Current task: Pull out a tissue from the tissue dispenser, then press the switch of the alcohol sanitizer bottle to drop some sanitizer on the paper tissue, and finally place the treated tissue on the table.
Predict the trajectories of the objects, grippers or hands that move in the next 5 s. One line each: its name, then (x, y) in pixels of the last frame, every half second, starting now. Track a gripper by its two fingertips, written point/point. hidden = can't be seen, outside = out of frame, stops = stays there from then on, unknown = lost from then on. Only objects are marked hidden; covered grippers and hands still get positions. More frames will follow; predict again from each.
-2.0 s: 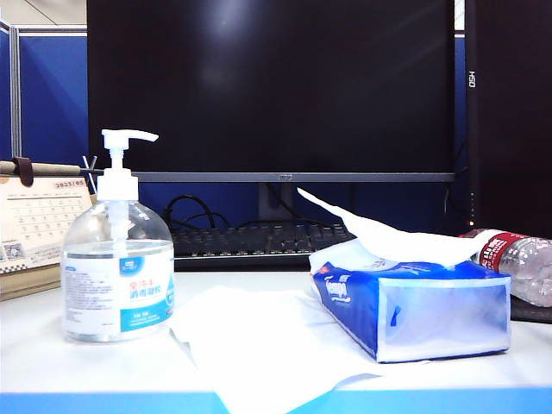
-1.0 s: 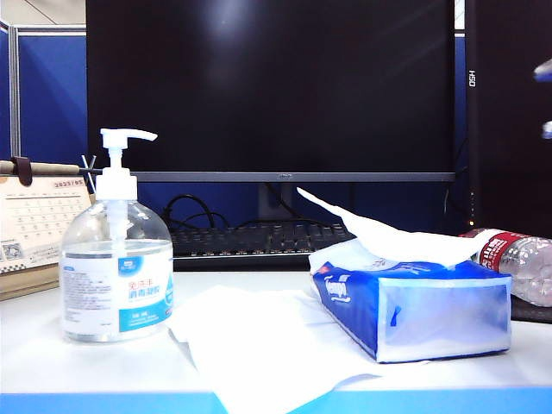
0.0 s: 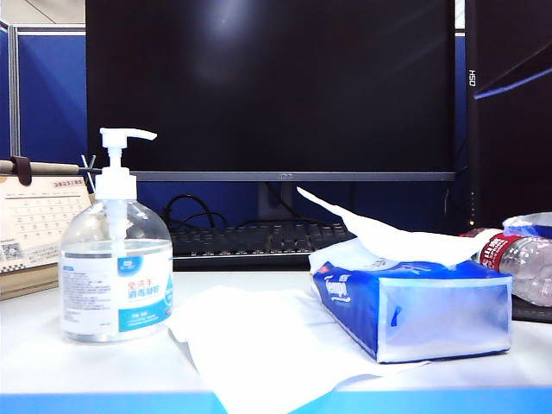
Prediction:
blue tissue pack: (412, 306) (414, 306) (398, 300) (369, 295) (369, 295) (369, 295) (369, 295) (366, 291) (365, 286) stops
folded white tissue: (397, 241) (397, 241) (376, 237) (340, 238) (336, 241) (336, 241) (336, 241) (335, 241) (330, 236) stops
robot's right gripper: (481, 88)/(513, 213) (458, 175)/(504, 268) (365, 156)/(397, 239) (349, 140)/(381, 217) (333, 138)/(365, 219) (317, 149)/(353, 231) (313, 183)/(359, 262) (320, 177)/(360, 252) (329, 161)/(365, 233) (338, 198)/(368, 253) (359, 241)/(362, 247)

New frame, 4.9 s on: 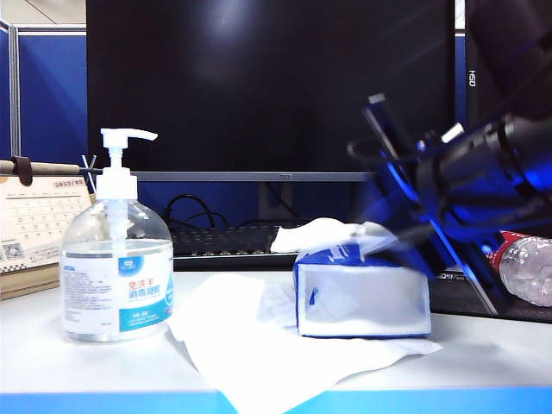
blue tissue pack: (362, 290) (365, 282) (367, 285) (354, 282) (323, 286) (304, 282) (297, 287) stops
folded white tissue: (332, 237) (325, 237) (323, 241) (303, 237) (282, 232) (283, 201) (352, 162) (365, 88) (291, 113) (216, 135) (185, 178)
flat white tissue sheet: (281, 335) (286, 339) (298, 350) stops
robot's left gripper: outside outside outside outside outside outside outside outside outside outside (28, 32)/(28, 31)
robot's right gripper: (354, 236)/(361, 248) (317, 170)/(317, 171) (334, 221)/(335, 222) (297, 183)/(318, 217) (296, 193)/(300, 201) (300, 175)/(300, 176) (393, 104)/(394, 104) outside outside (219, 73)/(220, 74) (205, 124)/(205, 124)

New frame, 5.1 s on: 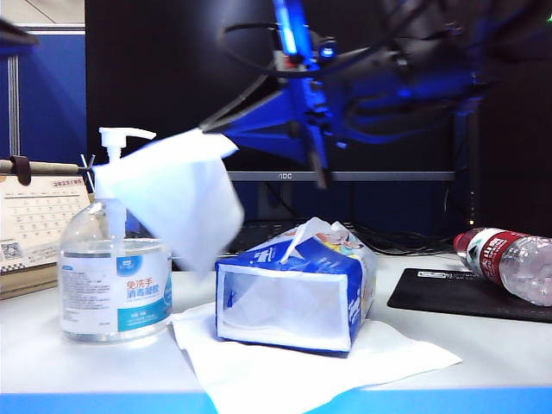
folded white tissue: (179, 194) (174, 166) (185, 181) (189, 178) (185, 171) (176, 174) (169, 177) (169, 158) (171, 164) (167, 179) (159, 187)
robot's left gripper: (30, 39)/(30, 38) (78, 57)/(79, 56) (123, 89)/(123, 89) (123, 107)/(123, 106) (127, 108)/(127, 107) (129, 111)/(129, 110) (128, 122)/(129, 121) stops
robot's right gripper: (203, 131)/(203, 131) (186, 107)/(187, 107) (203, 126)/(203, 127) (199, 123)/(199, 123) (198, 112)/(198, 112) (189, 108)/(189, 109) (170, 117)/(170, 117) (167, 110)/(167, 110) (164, 110)/(165, 111) (165, 124)/(165, 124) (167, 129)/(167, 129)

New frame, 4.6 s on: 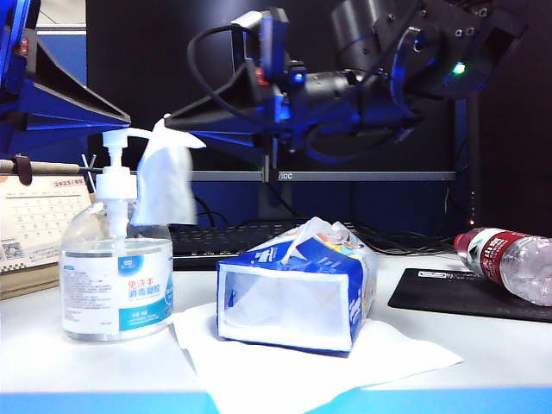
folded white tissue: (166, 177) (157, 191) (150, 200) (153, 189) (162, 170) (165, 170) (169, 173) (168, 173) (168, 192) (168, 201) (159, 178)
robot's left gripper: (128, 121)/(128, 120) (128, 121)/(128, 120) (128, 120)/(128, 120) (129, 120)/(129, 119) (129, 120)/(129, 119) (129, 120)/(129, 119) (129, 120)/(129, 119) (128, 115)/(128, 114) (129, 126)/(130, 125) (133, 159)/(133, 159) (140, 117)/(140, 116)
robot's right gripper: (166, 123)/(166, 123) (163, 133)/(163, 133) (132, 132)/(132, 132) (143, 105)/(143, 106) (184, 128)/(184, 128) (182, 159)/(183, 159) (183, 154)/(183, 154) (183, 154)/(183, 154) (182, 153)/(182, 153) (182, 150)/(182, 151) (180, 127)/(180, 127)

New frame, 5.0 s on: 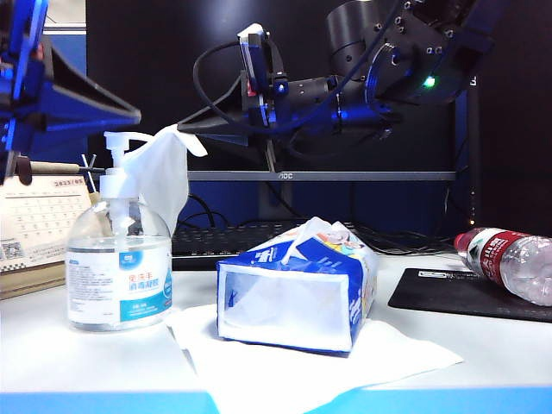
folded white tissue: (159, 178) (163, 181) (166, 181) (166, 181) (166, 181) (167, 181) (168, 181) (169, 180) stops
clear sanitizer pump bottle: (119, 248) (119, 248) (118, 248) (118, 248) (118, 248) (120, 248) (122, 248) (125, 248) (128, 248) (128, 248) (137, 248)
robot's left gripper: (140, 117)/(140, 116) (135, 130)/(136, 130) (138, 105)/(138, 105) (133, 123)/(134, 122) (135, 122)/(135, 121) (137, 123)/(137, 122) (143, 133)/(143, 132) (142, 134)/(143, 133) (139, 144)/(140, 143) (139, 150)/(140, 150) (136, 157)/(136, 157)

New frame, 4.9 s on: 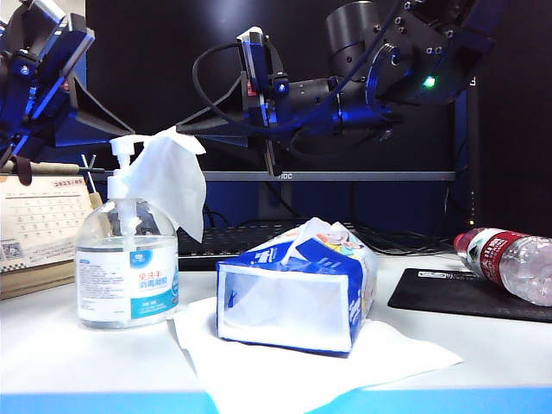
blue tissue pack: (297, 287) (305, 289) (311, 290) stops
folded white tissue: (169, 179) (178, 169) (195, 156) (224, 142) hidden hidden hidden (514, 9) (525, 160) (522, 267) (519, 308)
clear sanitizer pump bottle: (128, 248) (165, 250) (194, 253) stops
flat white tissue sheet: (298, 350) (310, 353) (319, 354) stops
robot's left gripper: (135, 154)/(135, 154) (125, 275)/(125, 274) (131, 258)/(131, 258) (139, 179)/(140, 179) outside outside outside outside outside outside outside
robot's right gripper: (178, 128)/(179, 128) (179, 129)/(179, 129) (202, 132)/(203, 132) (231, 45)/(231, 45) outside outside outside outside (538, 68)/(538, 68) (538, 209)/(539, 209) outside

